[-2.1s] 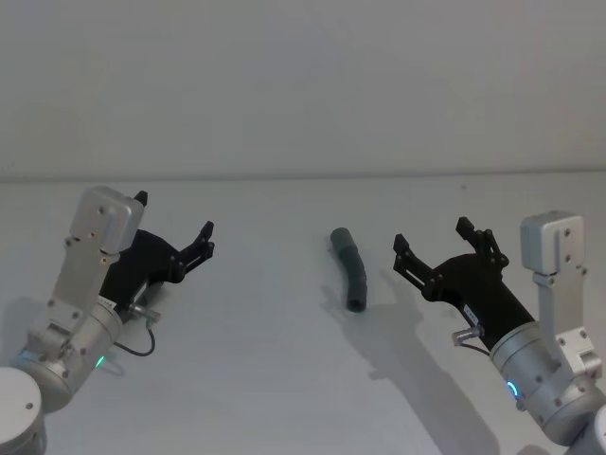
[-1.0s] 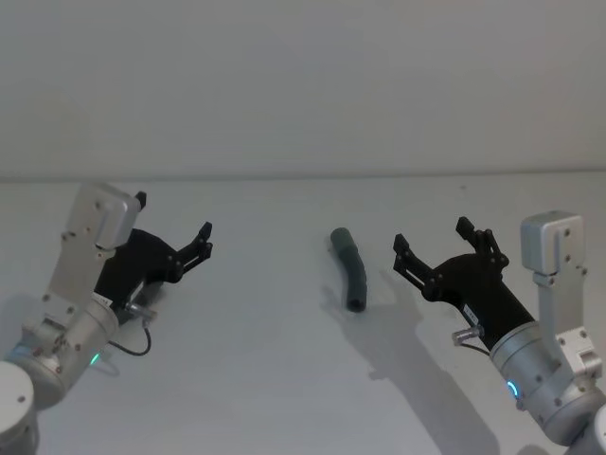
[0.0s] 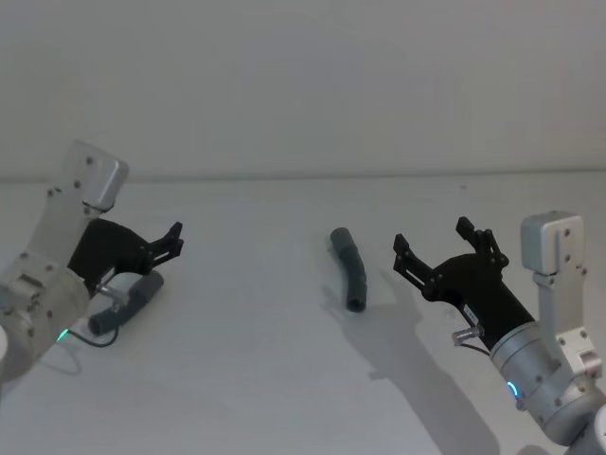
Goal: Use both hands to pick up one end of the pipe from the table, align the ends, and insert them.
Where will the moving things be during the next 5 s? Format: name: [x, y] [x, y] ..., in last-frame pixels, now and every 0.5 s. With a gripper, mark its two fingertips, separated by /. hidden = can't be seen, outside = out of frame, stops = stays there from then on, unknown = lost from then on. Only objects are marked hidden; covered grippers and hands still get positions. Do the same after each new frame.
gray hose with white connector: [133, 300] [133, 300] [133, 300] [133, 300] [133, 300] [133, 300] [133, 300] [135, 300] [143, 290] [151, 278] [179, 268]
robot's left gripper: [116, 195]/[177, 226] [107, 220]/[167, 250] [107, 235]/[165, 263] [110, 253]/[166, 279] [109, 262]/[163, 288] [115, 266]/[166, 292] [125, 273]/[171, 296] [136, 282]/[160, 294] [138, 286]/[155, 294] [154, 262]/[171, 271] [189, 240]/[204, 252]

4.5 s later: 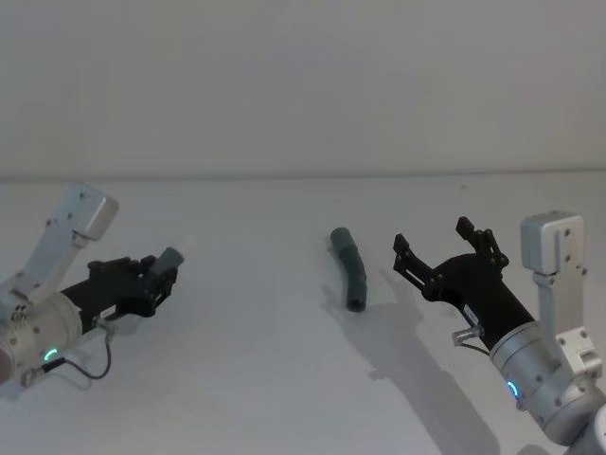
gray hose with white connector: [151, 278] [179, 268] [206, 258] [231, 269] [238, 281] [236, 291] stops
robot's left gripper: [154, 262]/[171, 271] [189, 240]/[204, 252] [223, 239]/[234, 254] [247, 252]/[254, 269] [254, 272]/[258, 290] [249, 278]/[252, 298] stops
robot's right gripper: [398, 238]/[460, 220] [398, 238]/[460, 220] [398, 238]/[460, 220] [398, 238]/[460, 220] [398, 238]/[460, 220] [398, 238]/[459, 220] [362, 238]/[421, 217] [337, 237]/[394, 214] [337, 241]/[393, 221] [333, 253]/[388, 237] [325, 261]/[379, 245]

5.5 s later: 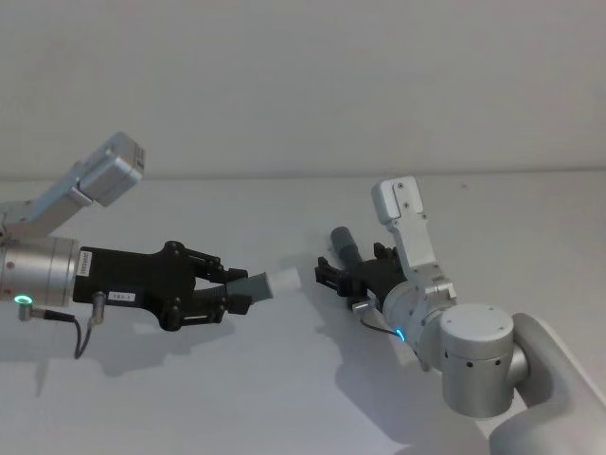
gray corrugated hose: [352, 268] [352, 268] [352, 268] [356, 268] [359, 258] [360, 234] [365, 225] [387, 240] [414, 266] [422, 291] [390, 300]
robot's right gripper: [321, 261]/[375, 246] [326, 258]/[376, 245] [340, 257]/[368, 251] [349, 259]/[362, 257] [349, 247]/[362, 244] [348, 223]/[361, 217] [352, 219]/[363, 209] [369, 238]/[377, 224] [406, 270]/[410, 252] [419, 302]/[420, 281] [386, 309]/[386, 287]

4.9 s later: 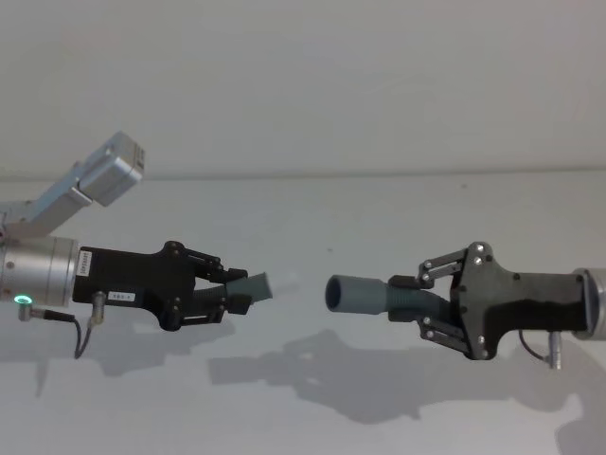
gray corrugated hose: [396, 300] [372, 300] [366, 286] [378, 282] [374, 282] [371, 278] [369, 273] [365, 270] [359, 272] [355, 273] [353, 272]
robot's right gripper: [393, 309]/[392, 287] [364, 311]/[363, 289] [361, 296]/[360, 275] [373, 290]/[371, 270] [370, 290]/[368, 271] [370, 273]/[368, 254] [366, 273]/[365, 254] [362, 278]/[359, 259] [355, 280]/[352, 262] [350, 281]/[348, 262] [347, 280]/[345, 261]

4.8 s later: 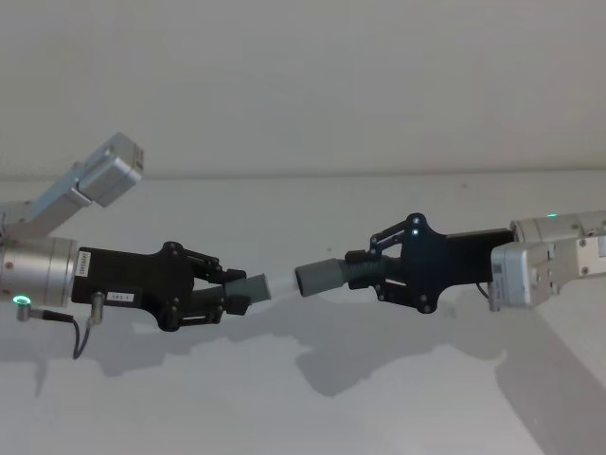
gray corrugated hose: [353, 272] [352, 272] [359, 275] [362, 274] [365, 274] [361, 273] [358, 272] [354, 271] [349, 272] [344, 273] [338, 275]
robot's right gripper: [348, 280]/[346, 262] [346, 281]/[344, 263] [352, 283]/[349, 265] [357, 282]/[354, 263] [360, 281]/[357, 263] [357, 281]/[355, 262] [353, 280]/[351, 262] [348, 276]/[346, 257] [344, 278]/[341, 260] [338, 284]/[336, 265] [330, 287]/[327, 268]

